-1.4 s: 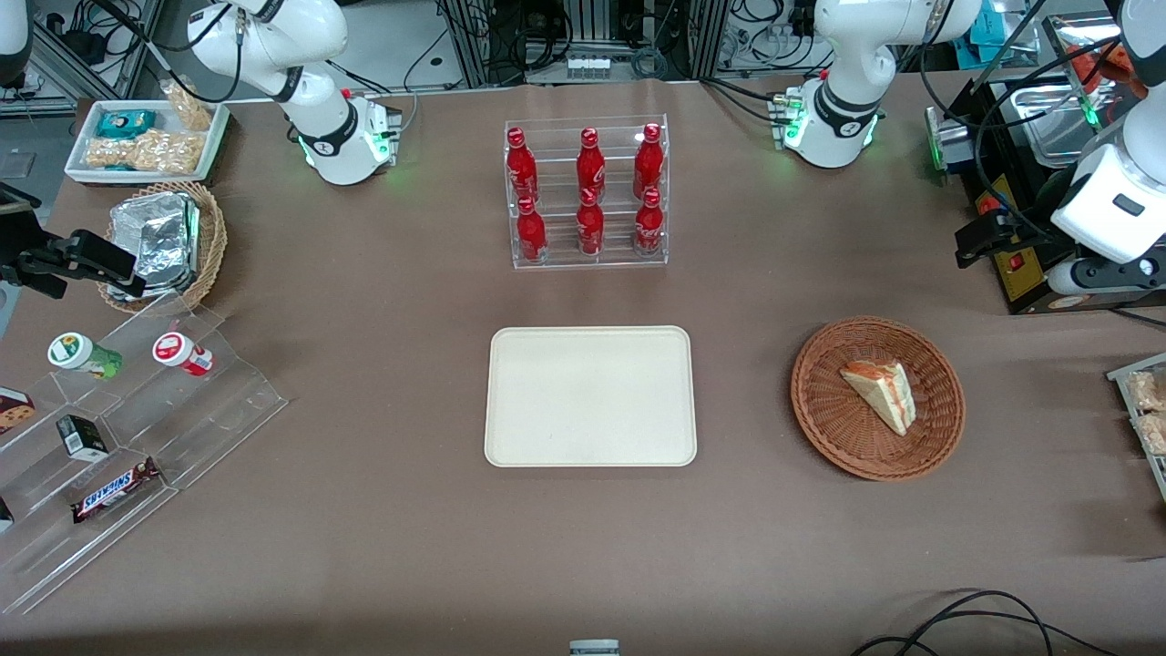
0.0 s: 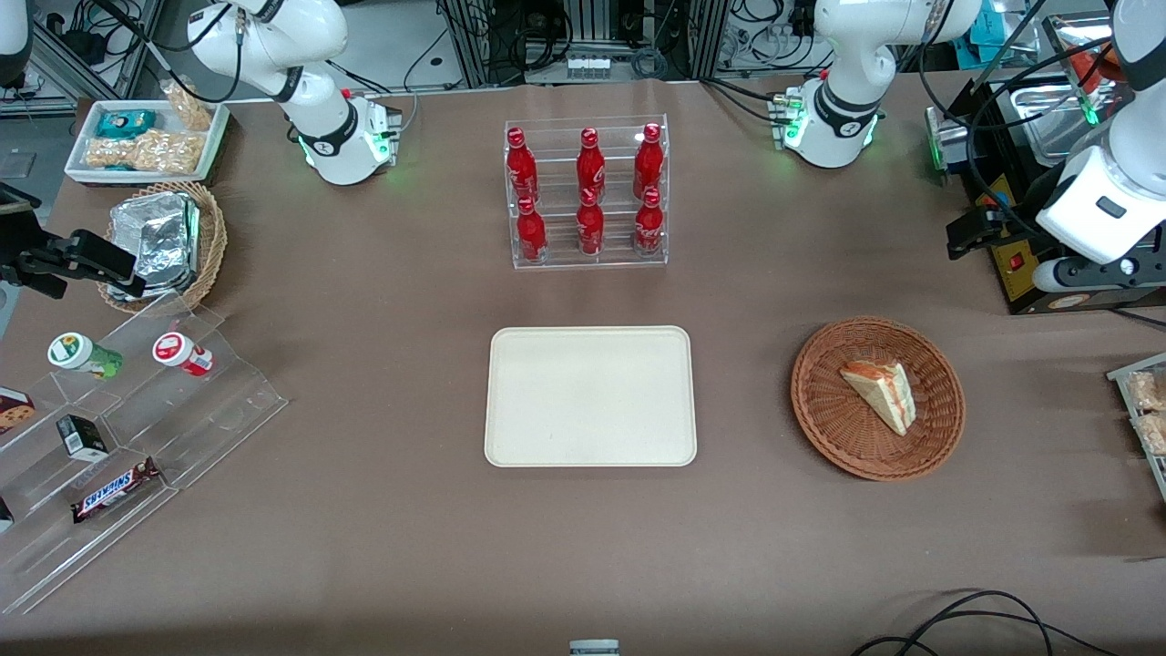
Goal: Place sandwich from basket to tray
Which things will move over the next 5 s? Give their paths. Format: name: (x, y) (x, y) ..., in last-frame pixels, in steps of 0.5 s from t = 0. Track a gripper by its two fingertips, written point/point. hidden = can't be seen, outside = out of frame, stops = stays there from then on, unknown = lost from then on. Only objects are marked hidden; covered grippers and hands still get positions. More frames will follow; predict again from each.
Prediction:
triangular sandwich: (882, 394) (882, 394) (882, 394) (882, 394) (882, 394) (885, 381) (860, 371) (743, 382) (625, 392) (587, 393) (585, 390)
gripper: (953, 253)/(1027, 248) (921, 284)/(989, 279) (897, 349)/(957, 341) (881, 387)/(925, 358) (873, 396)/(904, 362) (896, 386)/(908, 371) (862, 361)/(873, 351) (727, 353)/(736, 350) (607, 374)/(615, 373) (583, 375)/(591, 374) (583, 374)/(593, 374)

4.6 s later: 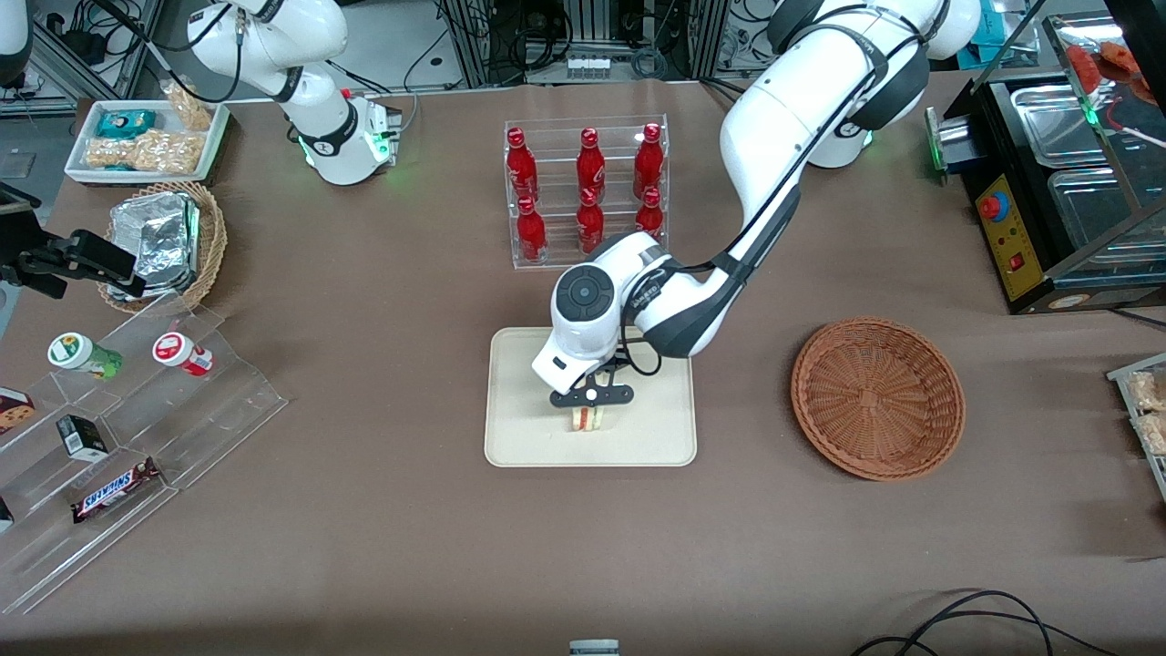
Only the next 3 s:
gripper: (585, 375)/(593, 374) (576, 375)/(595, 374) (567, 359)/(624, 355) (665, 338)/(725, 322) (766, 327)/(827, 312) (855, 288)/(922, 280) (927, 267)/(999, 270)

